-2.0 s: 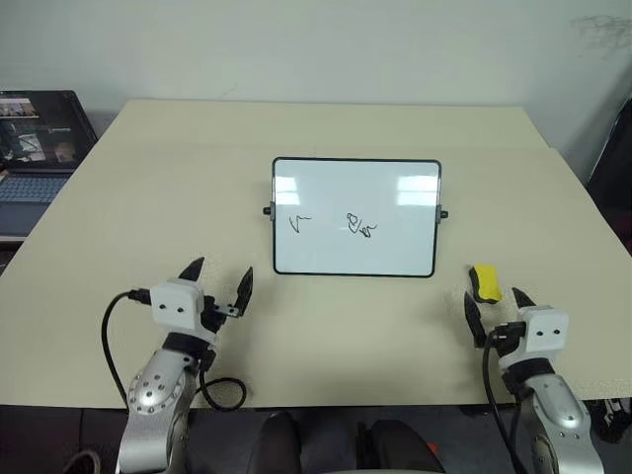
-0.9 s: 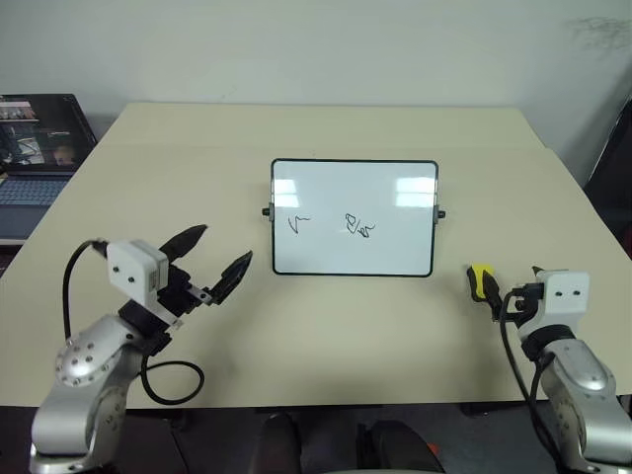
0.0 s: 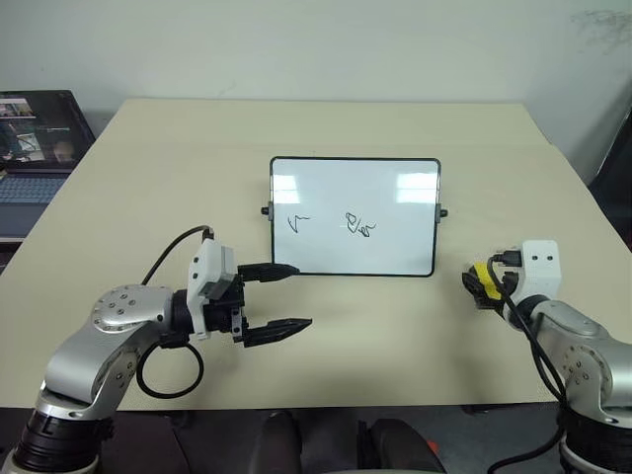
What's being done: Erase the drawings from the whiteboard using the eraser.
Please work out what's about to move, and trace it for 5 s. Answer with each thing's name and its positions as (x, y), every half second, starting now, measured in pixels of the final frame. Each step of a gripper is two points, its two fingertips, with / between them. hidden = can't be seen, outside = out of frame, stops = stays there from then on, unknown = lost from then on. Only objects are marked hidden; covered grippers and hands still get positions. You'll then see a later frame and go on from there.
yellow and black eraser: (484, 283) (486, 282) (491, 282) (463, 263) (429, 238) (347, 205) (301, 186) (299, 231) (295, 238) (292, 231) (288, 224)
left gripper: (299, 271)/(312, 321) (302, 271)/(317, 319) (300, 272)/(317, 319) (275, 264)/(298, 304) (244, 254)/(273, 284) (214, 242)/(251, 265) (227, 239)/(260, 267) (231, 243)/(262, 271) (234, 244)/(265, 271) (237, 245)/(268, 272) (241, 246)/(271, 274)
right gripper: (463, 275)/(512, 266) (467, 275)/(512, 269) (477, 274)/(504, 271) (446, 256)/(471, 252) (407, 234)/(432, 228) (324, 206)/(348, 194) (293, 192)/(308, 176) (293, 238)/(304, 220) (290, 246)/(299, 228) (286, 240)/(296, 221) (282, 233)/(292, 214)

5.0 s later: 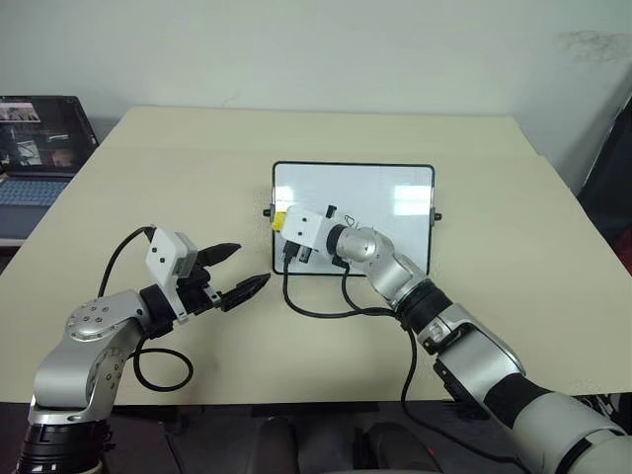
yellow and black eraser: (288, 224) (292, 221) (297, 201) (340, 222) (392, 238) (383, 203) (397, 208) (417, 256) (404, 235) (377, 213) (364, 214)
left gripper: (241, 246)/(271, 274) (244, 245)/(272, 275) (246, 245)/(275, 275) (260, 243)/(286, 277) (275, 239)/(300, 278) (269, 234)/(294, 273) (262, 231)/(289, 268) (256, 231)/(285, 266) (256, 236)/(284, 270) (260, 238)/(287, 273) (262, 239)/(289, 276)
right gripper: (282, 233)/(292, 214) (285, 228)/(297, 210) (290, 208)/(304, 192) (326, 224)/(344, 210) (370, 235)/(393, 225) (365, 200)/(386, 191) (377, 205)/(401, 197) (398, 251)/(421, 245) (385, 230)/(408, 224) (362, 212)/(383, 202) (352, 216)/(370, 203)

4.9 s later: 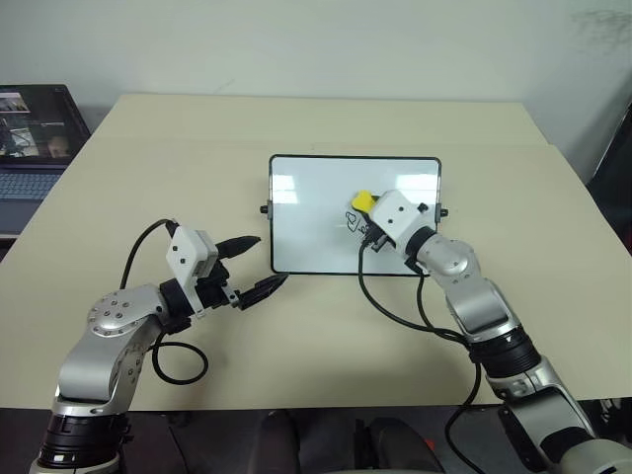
yellow and black eraser: (368, 208) (354, 224) (360, 196) (364, 215) (355, 241) (374, 195) (397, 202) (431, 233) (465, 264) (491, 273) (497, 276)
left gripper: (262, 239)/(288, 276) (264, 239)/(291, 275) (264, 239)/(292, 275) (266, 239)/(293, 275) (267, 239)/(294, 275) (268, 238)/(295, 275) (283, 242)/(306, 282) (305, 250)/(322, 295) (326, 257)/(338, 308) (333, 258)/(344, 309) (324, 256)/(339, 302)
right gripper: (355, 209)/(374, 197) (342, 227)/(359, 213) (345, 198)/(366, 185) (350, 217)/(369, 204) (342, 244)/(359, 230) (359, 195)/(379, 185) (382, 200)/(403, 193) (415, 230)/(439, 224) (449, 259)/(474, 255) (476, 265)/(502, 263) (474, 264)/(509, 261)

